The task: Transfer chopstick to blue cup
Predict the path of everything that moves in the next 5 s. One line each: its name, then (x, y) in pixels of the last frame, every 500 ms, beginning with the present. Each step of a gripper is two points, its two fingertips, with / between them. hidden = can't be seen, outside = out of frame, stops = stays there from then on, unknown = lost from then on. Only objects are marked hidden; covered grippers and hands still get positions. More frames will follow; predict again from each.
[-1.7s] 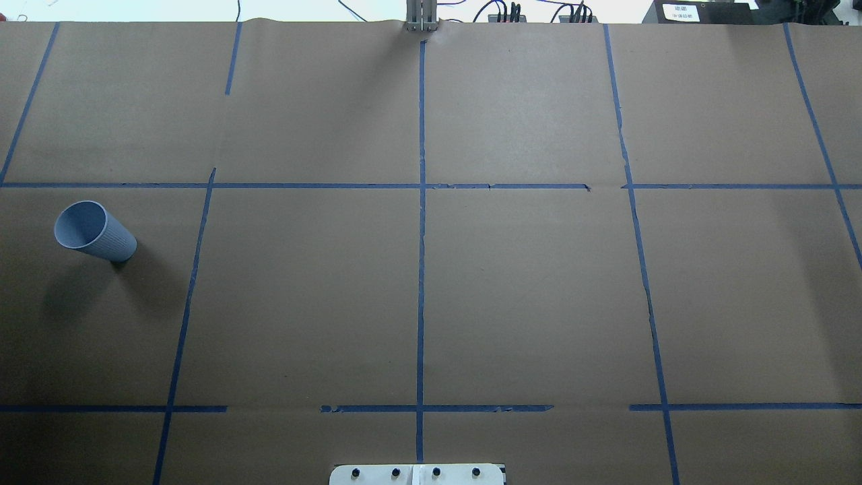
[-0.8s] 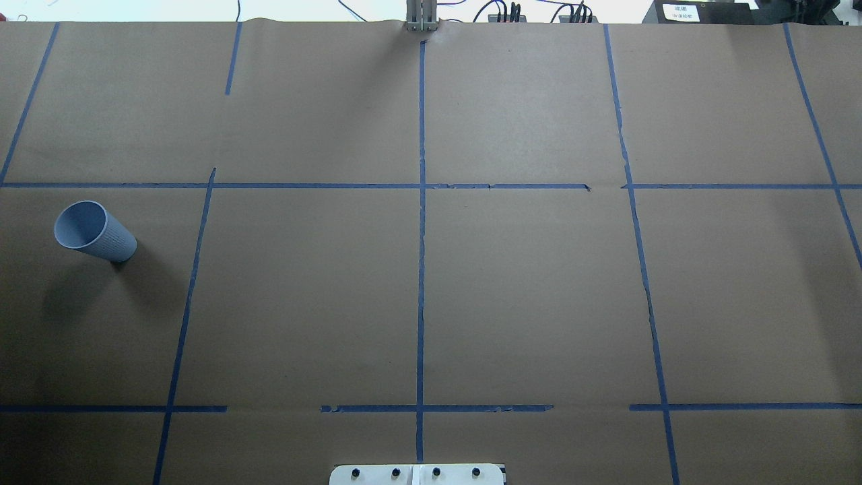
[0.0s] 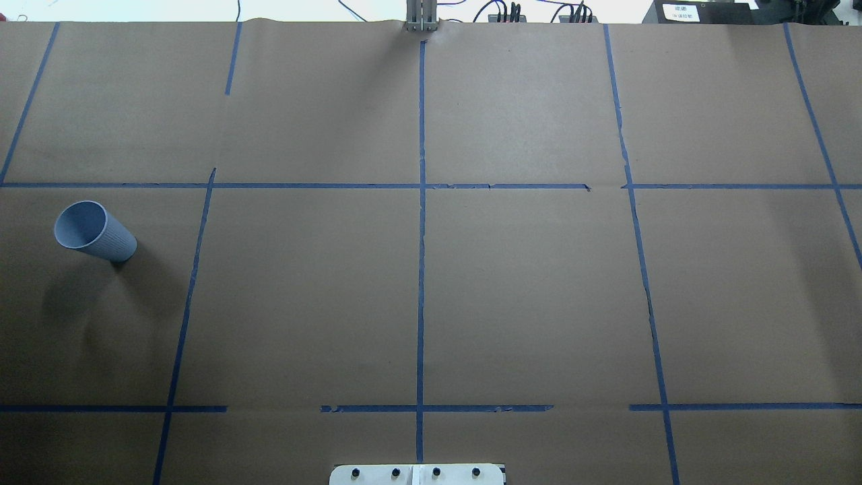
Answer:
blue cup: (96, 232) (96, 232) (96, 232) (96, 232) (98, 231) (137, 205) (240, 181) (364, 195) (406, 211) (421, 224) (417, 228)
robot's left gripper: outside (23, 210)/(69, 208) (47, 221)/(93, 221) (44, 228)/(91, 227) (65, 234)/(91, 233) (97, 217)/(99, 217) (210, 187)/(213, 187) (348, 201)/(351, 200) (381, 218)/(383, 217) (397, 231)/(400, 230) (389, 230)/(407, 225)

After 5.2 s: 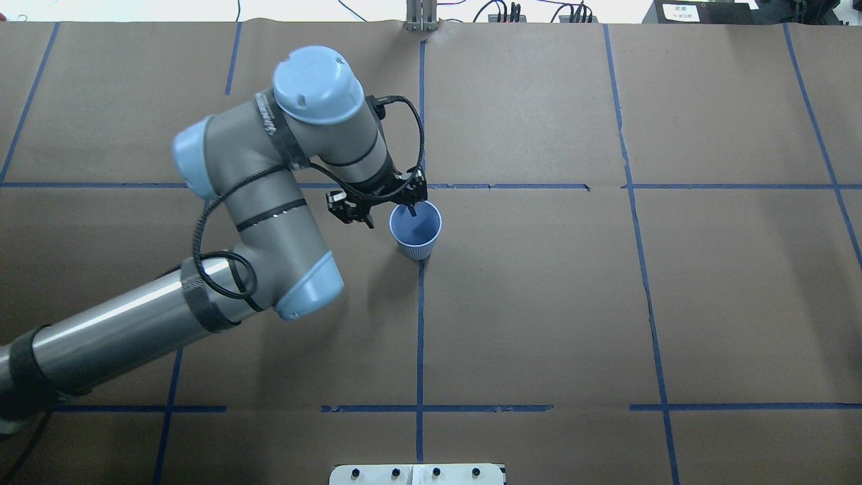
robot's left gripper: (374, 222)/(407, 212) (298, 173)/(359, 156) (256, 148)/(320, 132) (247, 148)/(311, 132) (248, 147)/(312, 131) (248, 147)/(312, 131) (248, 147)/(312, 131) (249, 148)/(313, 132) (250, 150)/(314, 133) (250, 151)/(314, 134) (245, 155)/(309, 139)

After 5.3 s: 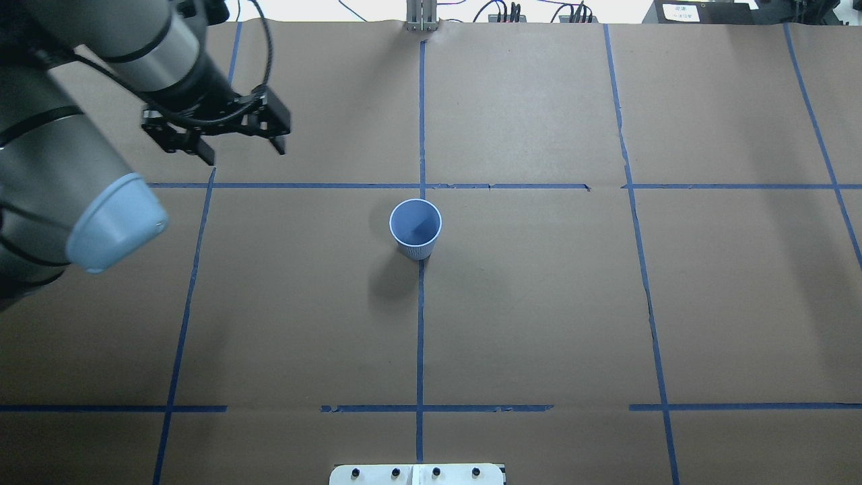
pink chopstick: hidden (851, 127) (685, 80) (550, 91) (485, 116) (425, 143) (408, 175) (406, 199) stops
robot's left gripper: (212, 158)/(276, 149) (111, 122)/(174, 129) (22, 90)/(83, 109) outside outside outside outside outside outside outside outside
robot's right gripper: outside outside (699, 13)/(706, 14) (557, 31)/(564, 31) (435, 77)/(442, 77) (395, 112)/(401, 112) (399, 152)/(406, 151) (386, 171)/(442, 170) (505, 117)/(574, 115) (687, 105)/(752, 96) (829, 134)/outside

